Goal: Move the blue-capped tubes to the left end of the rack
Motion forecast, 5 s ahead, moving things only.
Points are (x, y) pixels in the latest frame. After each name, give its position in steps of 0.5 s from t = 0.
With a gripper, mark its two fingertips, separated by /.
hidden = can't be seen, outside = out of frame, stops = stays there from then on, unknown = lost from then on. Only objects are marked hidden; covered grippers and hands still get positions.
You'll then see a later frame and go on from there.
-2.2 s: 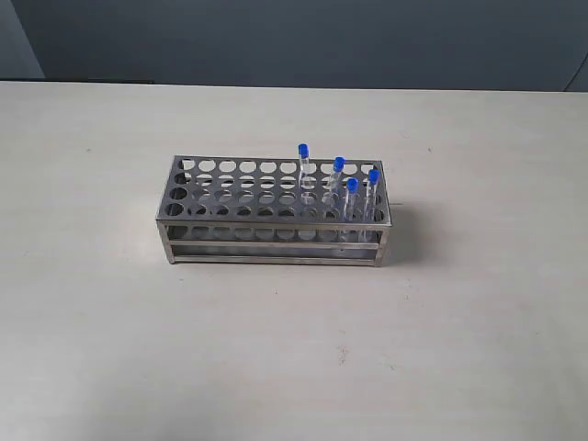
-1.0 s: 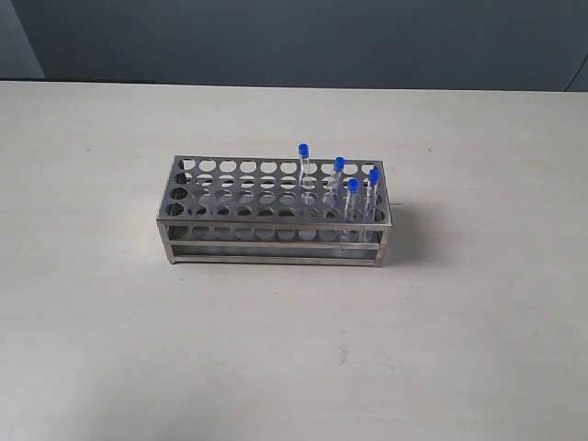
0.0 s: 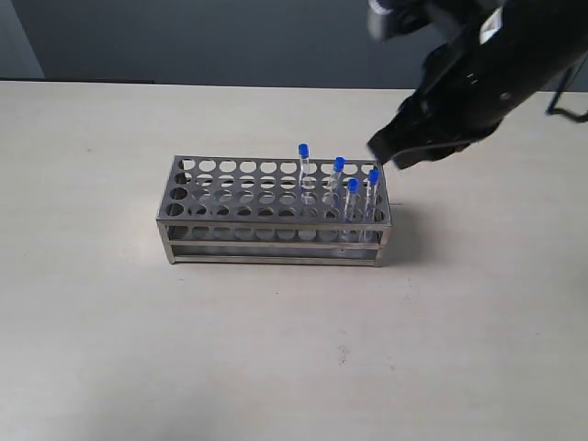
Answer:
blue-capped test tube: (348, 216) (348, 216) (349, 215) (350, 193) (352, 158) (292, 119) (204, 121) (190, 157) (192, 175) stops
robot's right gripper: (391, 158)/(409, 148) (334, 199)/(369, 180) (324, 193)/(358, 176) (338, 200)/(348, 195) (344, 153)/(355, 148) (288, 94)/(300, 87) (177, 112)/(187, 106) (183, 152)/(192, 147) (182, 163)/(192, 158) (165, 166)/(190, 155) (185, 123)/(212, 112)

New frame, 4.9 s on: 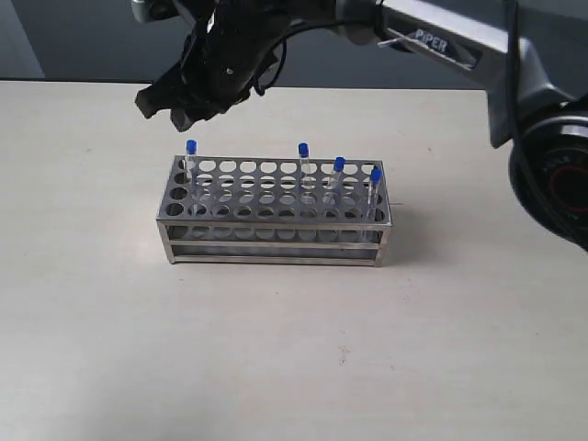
blue-capped test tube: (305, 178) (305, 178) (305, 178) (305, 178) (304, 136) (259, 132) (191, 146) (184, 172) (185, 189) (186, 193) (186, 195)
robot's right gripper: (170, 132)/(197, 122) (261, 130)/(285, 114) (285, 153)/(308, 136) (296, 174)/(306, 166) (291, 133)/(302, 126) (205, 117)/(216, 108) (160, 131)/(171, 122) (168, 164)/(178, 155) (170, 179)/(181, 171) (166, 180)/(199, 157) (231, 139)/(263, 109)

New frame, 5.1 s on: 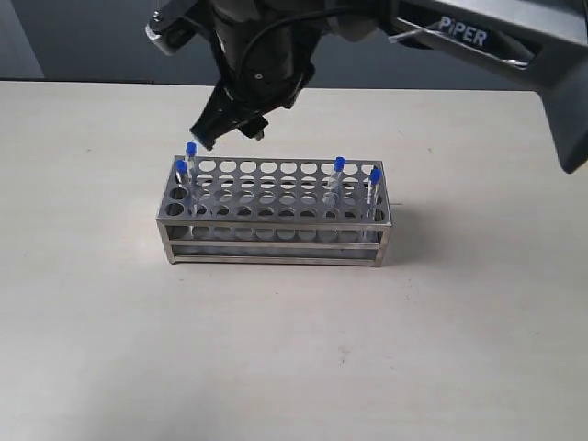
blue-capped test tube: (333, 188) (333, 188) (333, 188) (333, 188) (330, 187) (307, 155) (278, 115) (189, 152) (183, 163) (175, 170) (178, 189)
robot's right gripper: (248, 141)/(279, 111) (338, 195)/(367, 171) (335, 194)/(358, 178) (314, 178)/(339, 163) (319, 174)/(332, 167) (326, 152)/(337, 145) (274, 97)/(286, 90) (173, 134)/(184, 125) (175, 158)/(185, 149) (154, 164)/(165, 155) (151, 176)/(161, 168)

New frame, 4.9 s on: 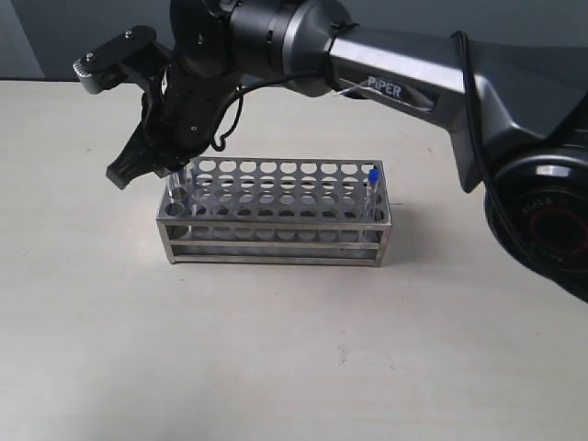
blue-capped test tube: (177, 186) (182, 199) (185, 203) stops
blue-capped test tube: (369, 206) (369, 206) (369, 206) (369, 206) (369, 206) (369, 206) (369, 206) (369, 206) (370, 201) (370, 195) (380, 134)
robot's right gripper: (150, 175)/(161, 168) (143, 188)/(172, 168) (148, 159)/(167, 146) (286, 111)/(304, 98) (340, 155)/(359, 143) (365, 183)/(384, 171) (351, 182)/(384, 159) (350, 184)/(385, 158) (359, 195)/(372, 185) (357, 179)/(370, 170) (360, 126)/(373, 117)

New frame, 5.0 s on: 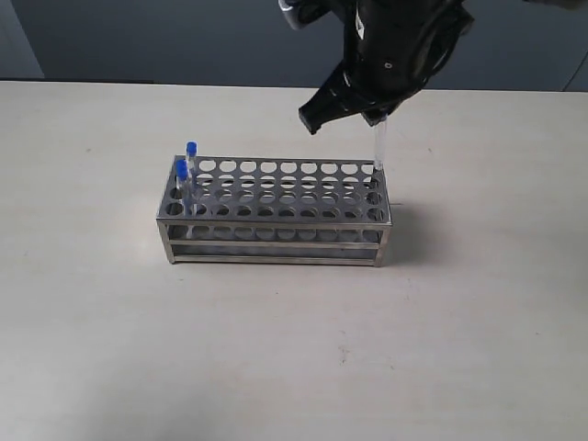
blue-capped test tube: (380, 134) (227, 110) (181, 163) (180, 175) (177, 178) (173, 179) (172, 191) (172, 213) stops
robot's right gripper: (360, 126)/(373, 117) (213, 107)/(225, 97) (164, 150)/(175, 139) (159, 169)/(171, 157) (153, 181)/(164, 171) (146, 181)/(158, 171) (156, 199)/(167, 190) (151, 215)/(185, 188) (149, 147)/(173, 131) outside outside

